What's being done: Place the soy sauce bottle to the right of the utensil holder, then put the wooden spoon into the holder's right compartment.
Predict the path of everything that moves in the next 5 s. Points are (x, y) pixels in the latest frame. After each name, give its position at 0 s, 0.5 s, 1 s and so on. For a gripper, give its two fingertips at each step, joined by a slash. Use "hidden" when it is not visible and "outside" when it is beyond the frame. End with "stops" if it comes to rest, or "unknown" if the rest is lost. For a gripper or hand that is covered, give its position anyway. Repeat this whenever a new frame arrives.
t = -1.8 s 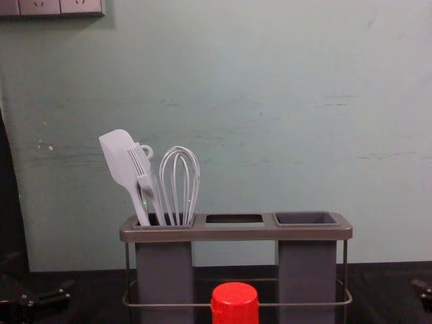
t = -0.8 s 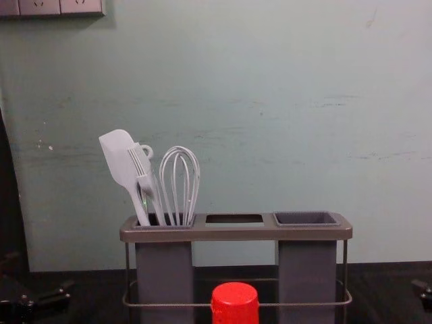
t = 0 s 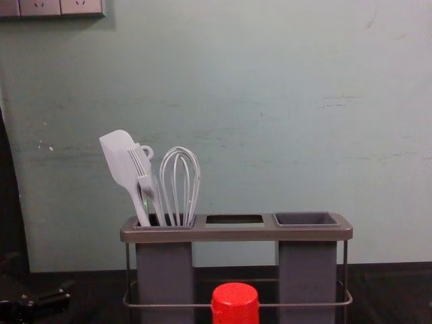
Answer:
soy sauce bottle with red cap: (235, 306) (235, 306) (235, 306) (235, 306) (237, 305) (247, 297) (258, 289) (333, 280) (407, 280) hidden hidden
right gripper: (430, 308)/(431, 283) (379, 319)/(431, 302) (318, 323)/(379, 293) (242, 323)/(307, 297) (198, 320)/(256, 281) (207, 298)/(263, 269) (216, 276)/(270, 256) (293, 254)/(349, 241) (385, 241)/(419, 232) outside outside

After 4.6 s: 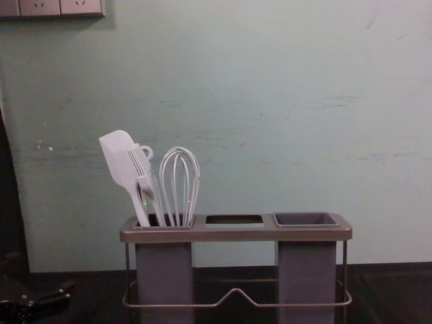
soy sauce bottle with red cap: hidden hidden hidden (402, 263) (390, 267) (381, 271) (375, 273) stops
right gripper: outside outside outside (381, 196)/(420, 191) (370, 204)/(408, 201) (362, 210)/(401, 208) (358, 202)/(400, 198) (359, 187)/(408, 178) (330, 229)/(384, 212) (306, 294)/(360, 290) (287, 323)/(324, 323)

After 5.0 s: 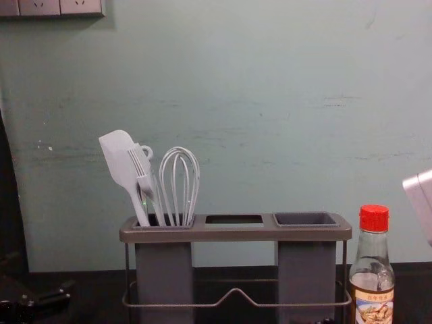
right gripper: (287, 323)/(324, 323) (287, 323)/(324, 323) outside outside outside outside outside outside outside outside (273, 216)/(325, 198)

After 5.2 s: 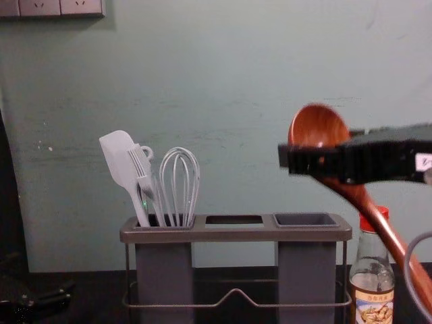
wooden spoon: (354, 189) (379, 150) (382, 153) (368, 146) (331, 122) (300, 104) (297, 107) (301, 129) (303, 162) (299, 180) (292, 190)
right gripper: (283, 156)/(340, 140) (314, 102)/(381, 86) (317, 106)/(385, 91) (306, 102)/(372, 86) (276, 84)/(333, 66) (252, 69)/(303, 51) (256, 68)/(306, 57) (266, 87)/(316, 82) (272, 120)/(321, 115) (267, 142)/(316, 135) (265, 148)/(314, 138)

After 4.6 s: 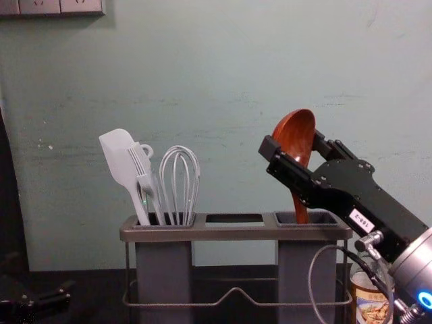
wooden spoon: (298, 184) (290, 191) (284, 197) (281, 199) (277, 202) stops
right gripper: (266, 146)/(315, 138) (265, 148)/(313, 138) (282, 140)/(330, 130) (327, 117)/(372, 109) (372, 94)/(415, 88) (392, 128)/(431, 122) (396, 200)/(431, 192) (393, 227)/(431, 217) (391, 234)/(431, 224) stops

